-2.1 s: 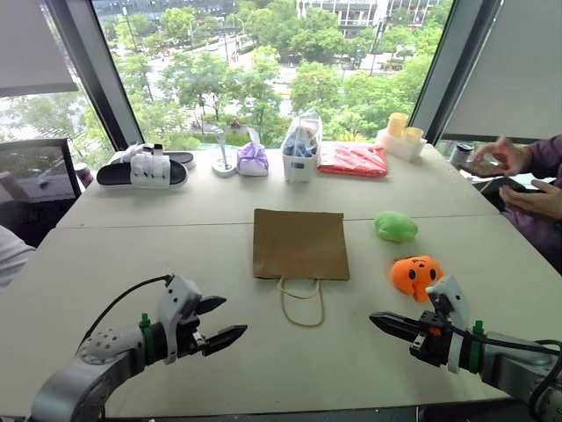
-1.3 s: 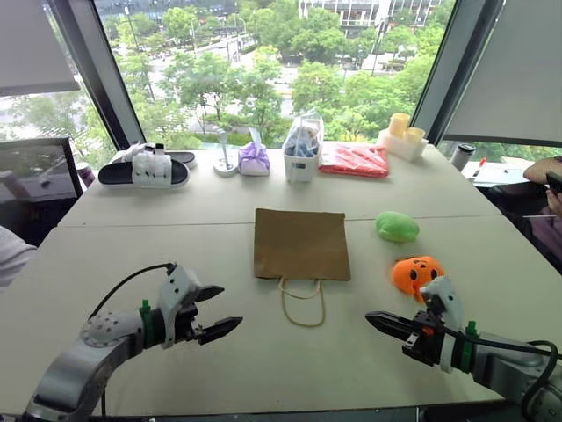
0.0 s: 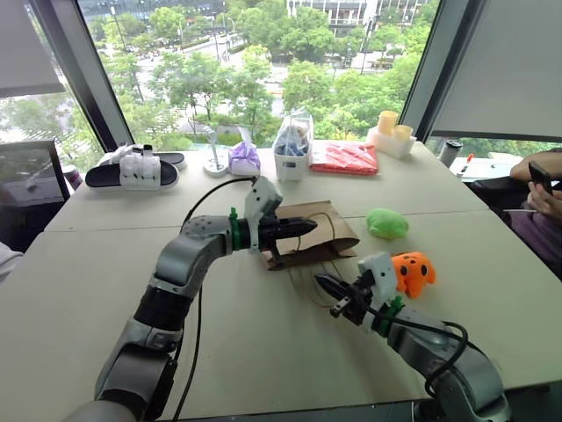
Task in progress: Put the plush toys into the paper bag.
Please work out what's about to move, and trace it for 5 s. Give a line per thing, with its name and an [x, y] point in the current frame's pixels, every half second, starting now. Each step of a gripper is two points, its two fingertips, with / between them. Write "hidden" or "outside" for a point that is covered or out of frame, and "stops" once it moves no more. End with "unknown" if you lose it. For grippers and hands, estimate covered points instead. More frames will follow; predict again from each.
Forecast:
brown paper bag: [307, 236] [309, 247] [308, 249] [304, 249] [304, 244] [304, 244] [307, 242] [304, 239] [307, 244] [309, 249] [310, 254]
orange plush toy: [410, 273] [403, 271] [403, 271] [403, 271] [403, 271] [403, 271] [407, 272] [378, 253] [349, 258] [327, 258] [318, 261]
left gripper: [315, 222]/[317, 225] [326, 229]/[328, 232] [333, 213]/[334, 215] [334, 194]/[335, 196] [325, 193]/[327, 196] [327, 203]/[328, 206] [322, 200]/[324, 202] [323, 186]/[325, 188] stops
right gripper: [314, 277]/[316, 274] [303, 266]/[306, 264] [292, 270]/[296, 267] [295, 271]/[300, 268] [323, 258]/[326, 256] [385, 258]/[407, 251] [385, 266]/[405, 256] [369, 244]/[378, 239] [340, 250]/[354, 239] [319, 251]/[339, 234] [358, 221]/[386, 212]

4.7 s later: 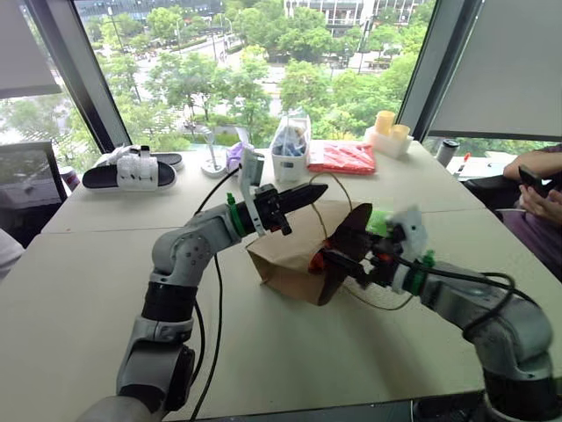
brown paper bag: [311, 251] [309, 255] [310, 250] [313, 248] [314, 250] [316, 250] [320, 249] [323, 246] [332, 240] [341, 234] [347, 237]
green plush toy: [384, 223] [378, 221] [381, 221] [397, 209] [366, 234] [346, 251] [340, 254] [335, 252] [330, 244] [325, 236] [331, 233]
left gripper: [327, 185]/[328, 187] [325, 191]/[327, 193] [318, 188]/[319, 191] [318, 185]/[319, 187] [330, 177]/[331, 180] [331, 170]/[333, 173] [329, 168]/[331, 171] [330, 168]/[331, 171] [322, 160]/[323, 162] [313, 151]/[315, 154] [308, 161]/[313, 162]
right gripper: [321, 251]/[342, 230] [383, 201]/[414, 200] [373, 217]/[392, 211] [391, 214]/[403, 205] [363, 240]/[372, 231] [334, 251]/[344, 235] [368, 251]/[389, 237] [406, 255]/[429, 252] [404, 226]/[417, 223] [402, 196]/[405, 194] [398, 207]/[400, 205]

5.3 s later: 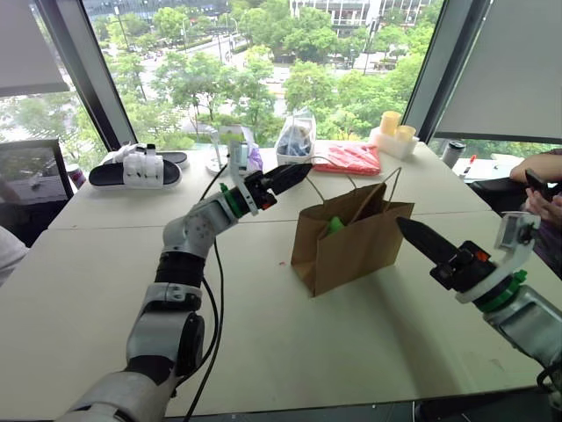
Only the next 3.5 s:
brown paper bag: [350, 240] [346, 239] [347, 239] [349, 240] [351, 241] [351, 247] [334, 258] [334, 258]
left gripper: [304, 164]/[313, 164] [265, 203]/[276, 207] [296, 218]/[305, 223] [309, 225]/[316, 229] [318, 229]/[323, 232] [308, 223]/[313, 230] [290, 230]/[297, 249] [248, 238]/[259, 265]
right gripper: [396, 219]/[399, 217] [356, 262]/[358, 260] [338, 257]/[341, 254] [339, 264]/[341, 261] [344, 275]/[347, 273] [365, 298]/[368, 296] [370, 300]/[373, 299] [387, 288]/[390, 287]

